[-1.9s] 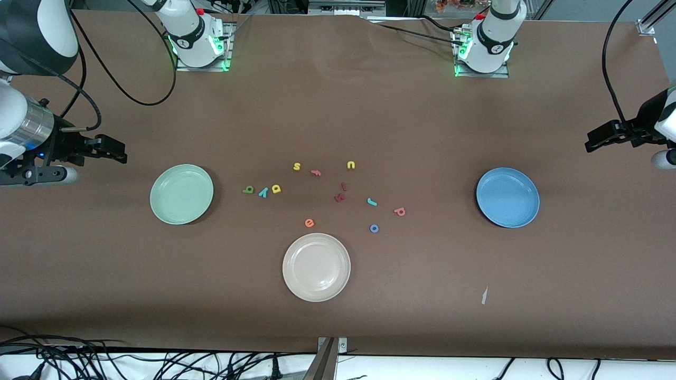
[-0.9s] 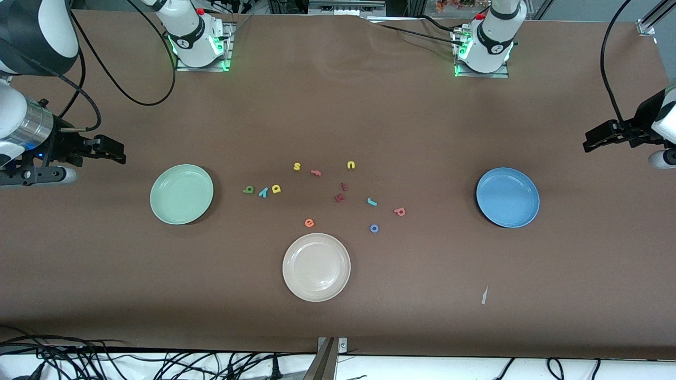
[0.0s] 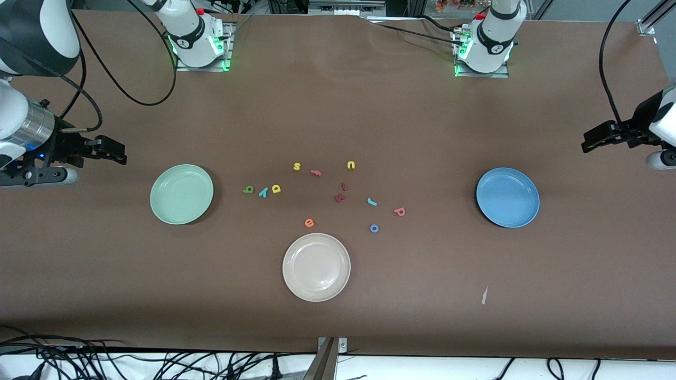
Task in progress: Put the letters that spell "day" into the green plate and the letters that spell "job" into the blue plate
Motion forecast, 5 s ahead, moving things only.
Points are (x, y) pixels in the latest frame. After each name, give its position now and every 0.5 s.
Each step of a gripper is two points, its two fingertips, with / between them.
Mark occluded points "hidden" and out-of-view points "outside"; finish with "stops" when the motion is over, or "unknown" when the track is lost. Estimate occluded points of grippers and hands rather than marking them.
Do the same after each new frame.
robot's right gripper: (85, 164)/(124, 161) (85, 165)/(125, 162) (86, 166)/(125, 163) (87, 167)/(126, 164) (87, 167)/(126, 165) (87, 167)/(125, 165) (87, 167)/(125, 165) (87, 167)/(125, 165) (87, 167)/(126, 165) (90, 169)/(129, 166) (104, 175)/(142, 172)

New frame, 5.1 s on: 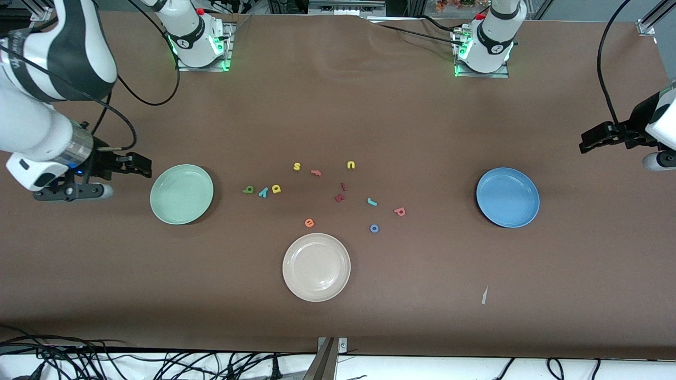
robot's left gripper: (582, 149)/(624, 144) (580, 149)/(622, 145) (579, 149)/(621, 145) (579, 149)/(621, 146) (578, 151)/(619, 147) (544, 168)/(580, 165) (473, 191)/(506, 186) (406, 200)/(434, 193) (381, 197)/(407, 191) (388, 206)/(412, 199) (390, 210)/(410, 204)
robot's right gripper: (113, 177)/(150, 175) (145, 191)/(179, 190) (188, 199)/(220, 201) (209, 199)/(238, 203) (220, 196)/(247, 202) (224, 191)/(251, 196) (230, 188)/(256, 194) stops

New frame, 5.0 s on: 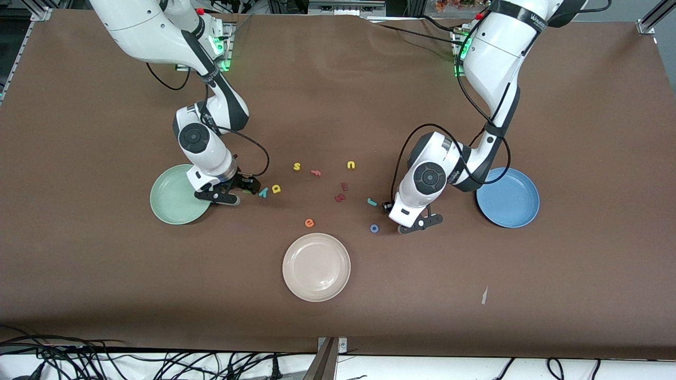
robot's left gripper: (390, 210)/(410, 204) (393, 211)/(407, 206) (394, 210)/(404, 207) (394, 210)/(404, 207) (399, 213)/(408, 210) (426, 210)/(437, 208) (481, 193)/(492, 193) (515, 180)/(526, 182) (492, 183)/(520, 185) (437, 191)/(464, 186) (379, 208)/(402, 193)
robot's right gripper: (229, 188)/(254, 192) (236, 191)/(253, 193) (240, 192)/(251, 193) (240, 192)/(251, 193) (227, 193)/(238, 194) (189, 195)/(200, 195) (182, 194)/(201, 195) (214, 188)/(233, 191) (244, 187)/(262, 192) (251, 189)/(268, 194) (252, 190)/(268, 195)

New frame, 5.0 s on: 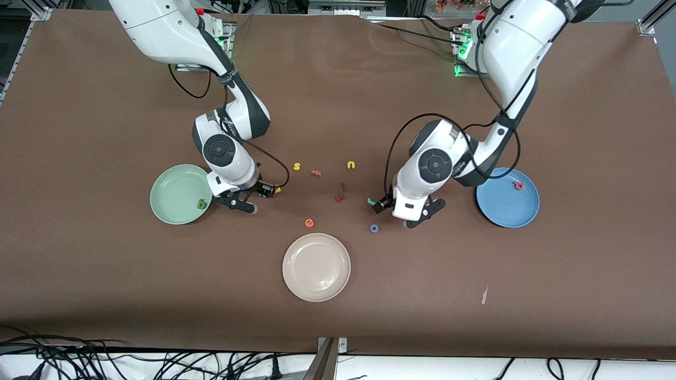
robot's left gripper: (380, 208)/(402, 193) (370, 215)/(386, 194) (368, 212)/(378, 193) (370, 207)/(372, 201) (392, 215)/(394, 213) (438, 209)/(440, 207) (477, 199)/(480, 198) (490, 190)/(494, 189) (518, 198)/(522, 197) (506, 199)/(527, 195) (448, 204)/(473, 190)
robot's right gripper: (252, 190)/(268, 195) (255, 191)/(269, 195) (259, 193)/(265, 195) (243, 197)/(250, 199) (200, 201)/(208, 202) (180, 194)/(191, 195) (208, 189)/(231, 194) (252, 182)/(273, 193) (265, 183)/(282, 196) (265, 185)/(282, 197) (270, 186)/(283, 196)

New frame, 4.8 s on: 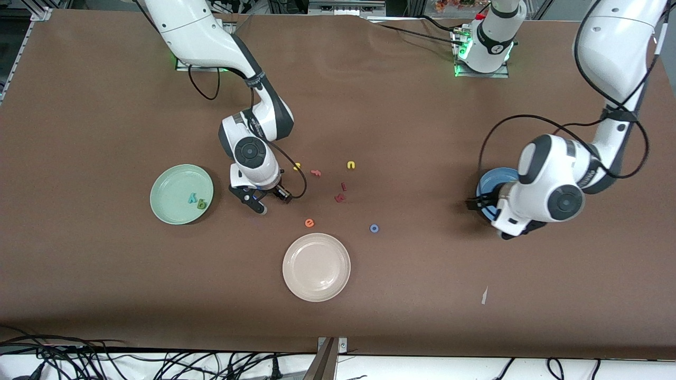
robot's left gripper: (470, 200)/(497, 190) (398, 207)/(419, 187) (384, 229)/(399, 205) (378, 235)/(390, 211) (372, 239)/(382, 216) (369, 236)/(376, 216) (371, 232)/(374, 223) (374, 236)/(377, 228) (388, 222)/(392, 215) (426, 199)/(432, 193) (478, 184)/(485, 181)
robot's right gripper: (269, 186)/(283, 197) (273, 189)/(280, 194) (259, 191)/(266, 195) (195, 190)/(204, 193) (179, 176)/(190, 179) (166, 175)/(192, 181) (138, 184)/(173, 190) (113, 176)/(152, 179) (106, 174)/(146, 175) (67, 146)/(106, 147) (64, 133)/(105, 133)

